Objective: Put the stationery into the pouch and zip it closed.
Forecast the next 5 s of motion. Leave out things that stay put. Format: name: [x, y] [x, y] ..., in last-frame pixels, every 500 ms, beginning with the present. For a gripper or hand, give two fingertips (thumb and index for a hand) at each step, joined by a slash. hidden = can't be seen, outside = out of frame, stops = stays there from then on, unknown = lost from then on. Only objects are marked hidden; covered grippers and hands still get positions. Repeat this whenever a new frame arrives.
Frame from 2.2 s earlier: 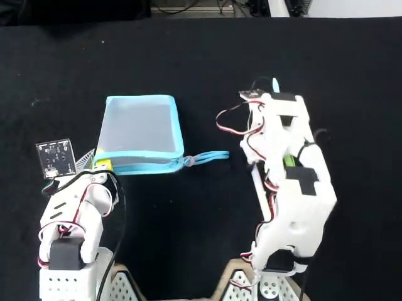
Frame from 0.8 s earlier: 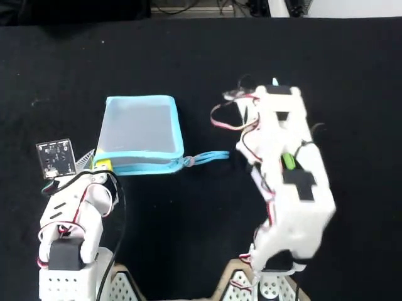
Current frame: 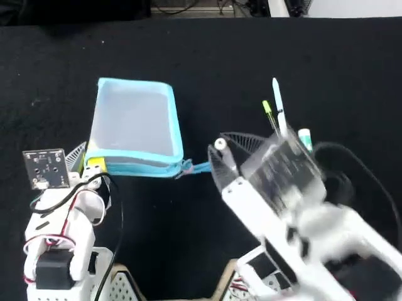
translucent pouch with blue trim: [134, 128] [140, 128] [152, 136] [161, 141] [162, 143] stops
white pen: [227, 156] [218, 159] [215, 154] [206, 146] [183, 133] [154, 143] [151, 149] [158, 147] stops
left gripper: [85, 142]/[92, 148] [91, 139]/[97, 144] [105, 139]/[110, 142] [114, 140]/[120, 141] [115, 142]/[121, 143] stops
right gripper: [209, 145]/[221, 134] [207, 152]/[218, 139] [213, 147]/[225, 134] [207, 139]/[219, 127] [177, 126]/[188, 116] [147, 143]/[157, 133] [139, 166]/[152, 143] [176, 164]/[187, 143] [257, 148]/[269, 135] [264, 132]/[284, 127] [265, 125]/[282, 121]

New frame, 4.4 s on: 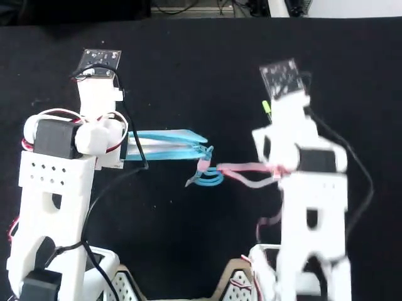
green and black pen: [279, 135] [279, 135] [279, 135] [279, 135] [274, 143] [267, 164] [257, 202] [254, 202] stops
right gripper: [264, 133]/[284, 127] [265, 126]/[282, 122] [265, 120]/[280, 116] [266, 113]/[278, 110] [263, 120]/[273, 117] [256, 138]/[265, 135] [246, 172]/[255, 170] [242, 167]/[255, 164] [237, 166]/[254, 162] [234, 168]/[249, 165] [235, 171]/[245, 168]

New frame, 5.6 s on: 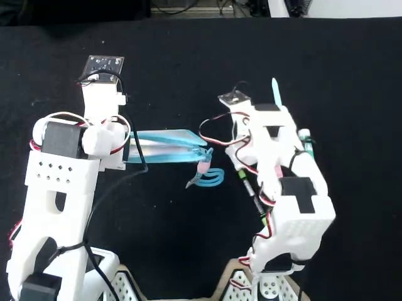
green and black pen: [256, 201] [264, 191] [231, 166] [193, 154] [164, 139] [167, 142] [160, 144] stops
pink and white eraser: [274, 162] hidden hidden [274, 162] [274, 162] [274, 162] [274, 162] [274, 162] [274, 162] [273, 164] [267, 169]
right gripper: [237, 171]/[246, 167] [250, 162]/[259, 159] [218, 135]/[230, 128] [191, 148]/[201, 136] [159, 135]/[168, 124] [171, 141]/[183, 130] [208, 153]/[232, 134] [265, 166]/[284, 161] [283, 168]/[302, 168] [275, 163]/[291, 163] [262, 164]/[276, 162]

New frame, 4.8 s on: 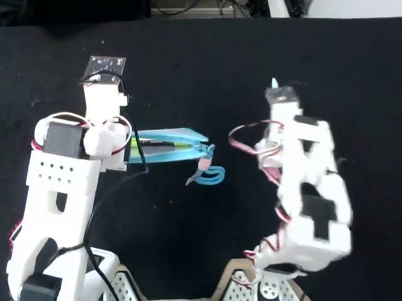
translucent pouch with blue trim: [165, 145] [165, 145] [161, 145] [158, 145] stops
green and black pen: [160, 144] [160, 144] [156, 144] [153, 144] stops
pink and white eraser: [271, 166] [262, 174] [256, 179] [251, 184] [249, 186] hidden [200, 136] [179, 129] [156, 128] [147, 151] [143, 149]
left gripper: [119, 147]/[125, 148] [119, 147]/[125, 148] [116, 146]/[122, 147] [113, 145]/[118, 147] stops
right gripper: [266, 162]/[281, 160] [256, 167]/[269, 165] [247, 172]/[262, 168] [239, 176]/[254, 171] [237, 178]/[250, 173] [246, 165]/[259, 160] [200, 138]/[216, 129] [168, 126]/[184, 115] [146, 128]/[160, 114] [137, 156]/[150, 137] [134, 158]/[147, 139]

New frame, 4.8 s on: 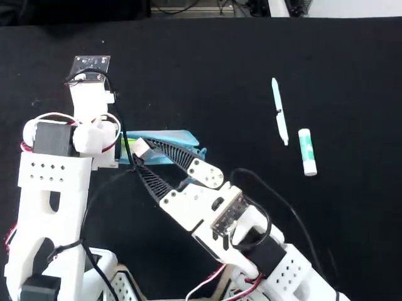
pink and white eraser: [142, 150] [144, 147] [136, 142] stops
light blue pen: [280, 112] [280, 112] [280, 112] [280, 112] [280, 112] hidden hidden hidden hidden hidden [262, 134]
right gripper: [133, 154]/[144, 138] [136, 164]/[152, 141] [155, 156]/[168, 140] [222, 142]/[239, 133] [276, 127]/[295, 123] [273, 109]/[292, 107] [270, 96]/[289, 96] [272, 96]/[287, 96] [271, 99]/[281, 98] [262, 108]/[271, 105] [254, 116]/[262, 113]
human hand: outside outside outside outside outside outside [313, 299]/[288, 271] [312, 297]/[303, 264] [312, 299]/[327, 283] outside outside

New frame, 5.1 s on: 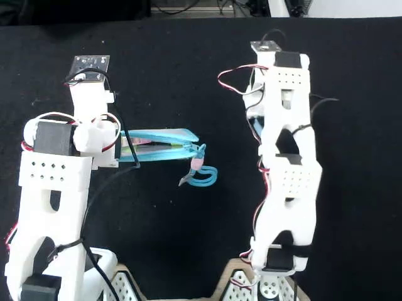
light blue pen: [262, 134] [258, 157] [258, 176] [259, 173] [260, 169] [261, 165] [254, 160] [236, 157] [205, 160] [179, 144] [161, 131]
right gripper: [252, 117]/[260, 114] [247, 139]/[256, 136] [244, 157]/[256, 153] [245, 152]/[258, 149] [247, 146]/[258, 143] [249, 140]/[259, 138] [241, 129]/[253, 126] [223, 121]/[238, 116] [198, 136]/[209, 126] [168, 119]/[179, 109] [149, 106]/[160, 96]

